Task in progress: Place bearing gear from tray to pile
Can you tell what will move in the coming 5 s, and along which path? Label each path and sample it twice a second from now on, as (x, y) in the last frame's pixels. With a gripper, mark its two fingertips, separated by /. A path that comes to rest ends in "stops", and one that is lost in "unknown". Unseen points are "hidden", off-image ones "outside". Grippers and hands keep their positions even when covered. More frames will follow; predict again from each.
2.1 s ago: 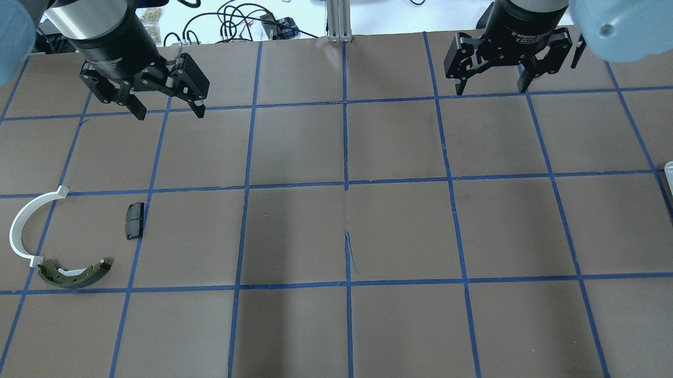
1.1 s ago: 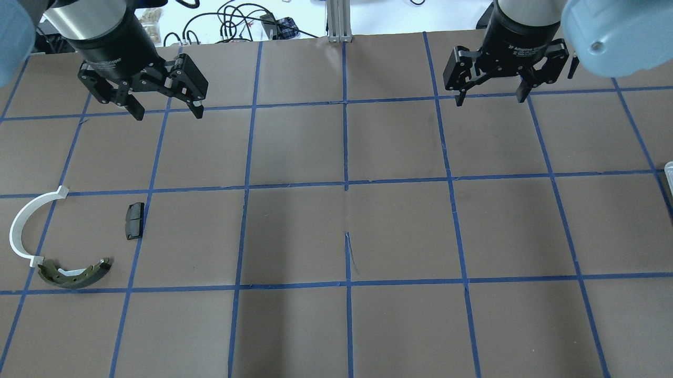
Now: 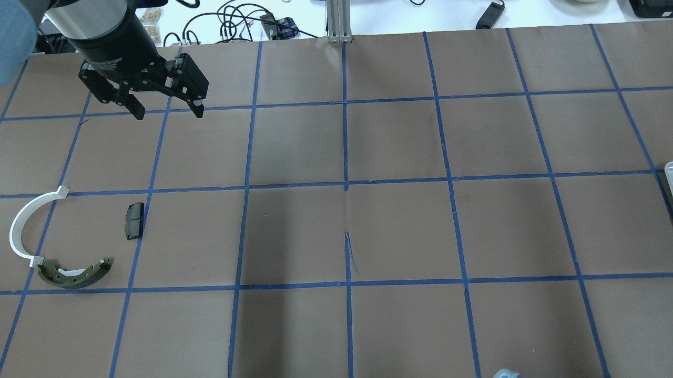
small black bearing gear: hidden hidden hidden hidden hidden hidden hidden (540, 149) (399, 159) (340, 188) (337, 190)
robot's right gripper: outside outside outside outside outside outside outside (537, 147)/(549, 144) (396, 157)/(407, 158) (344, 181)/(360, 183) (362, 160)/(403, 161)

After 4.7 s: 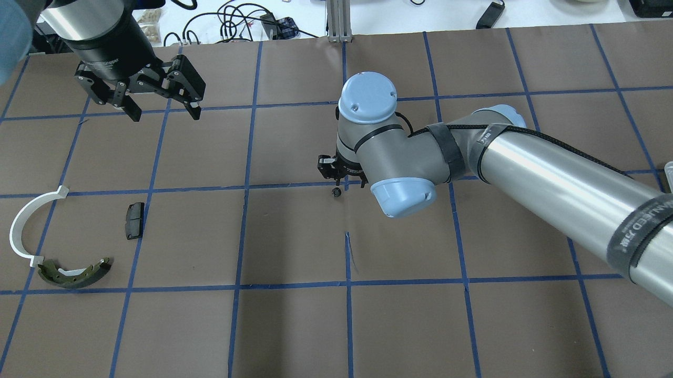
small black bearing gear: (336, 191) (337, 190) (338, 189) (339, 189) (339, 189) (339, 189) (339, 189) (339, 184) (277, 170) (213, 177) (152, 191)
robot's left gripper: (143, 118)/(197, 116) (145, 120)/(199, 118) (210, 140)/(259, 136) (279, 161)/(319, 158) (309, 178)/(346, 175) (321, 186)/(355, 182) (329, 192)/(351, 190) (335, 186)/(345, 185) (283, 171)/(293, 171) (181, 170)/(191, 170) (102, 190)/(111, 191)
robot's right gripper: (341, 179)/(366, 181) (397, 152)/(442, 150) (568, 144)/(619, 130) outside outside outside outside outside outside outside (669, 163)/outside

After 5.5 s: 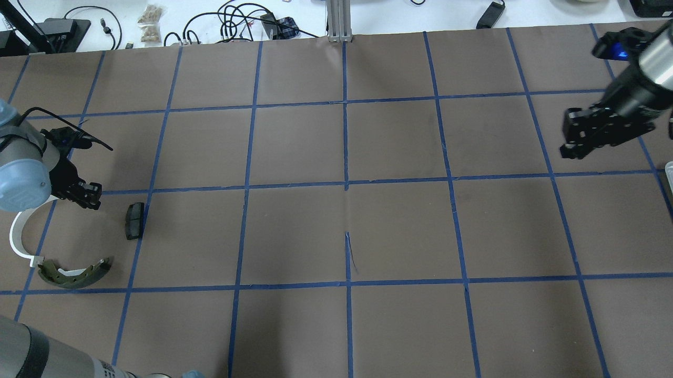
small black bearing gear: (570, 153) (418, 164) (352, 186) (348, 196) (348, 196) (348, 196) (348, 196) (348, 196) (350, 197) (332, 185) (232, 173)
robot's left gripper: (85, 204)/(97, 206) (73, 174)/(106, 178) (109, 147)/(147, 150) (151, 144)/(190, 146) (233, 151)/(272, 150) (314, 178)/(351, 175) (334, 196)/(369, 192) (339, 199)/(367, 196) (346, 201)/(359, 199) (331, 189)/(340, 188) (236, 172)/(246, 173)
robot's right gripper: (533, 154)/(546, 155) (405, 161)/(416, 163) (348, 177)/(364, 181) (379, 139)/(421, 148) (481, 112)/(536, 114) (490, 101)/(548, 106) (456, 92)/(513, 93) (445, 95)/(501, 94) stops

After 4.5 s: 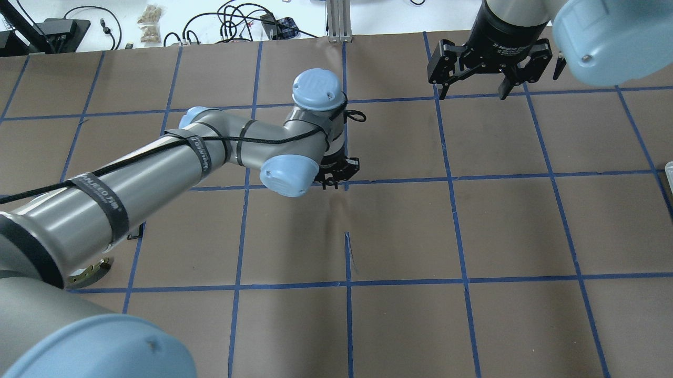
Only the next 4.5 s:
small black bearing gear: (330, 184) (226, 172) (148, 186) (110, 195) (108, 198) (103, 203) (99, 206) (101, 206) (106, 205) (107, 205)
robot's left gripper: (327, 187)/(337, 186) (229, 172)/(239, 173) (132, 191)/(141, 192) (107, 197)/(116, 198) (107, 198)/(115, 200) (102, 203)/(110, 205) (95, 205)/(104, 206) (98, 206)/(106, 207) (90, 204)/(110, 207) (103, 174)/(132, 178)

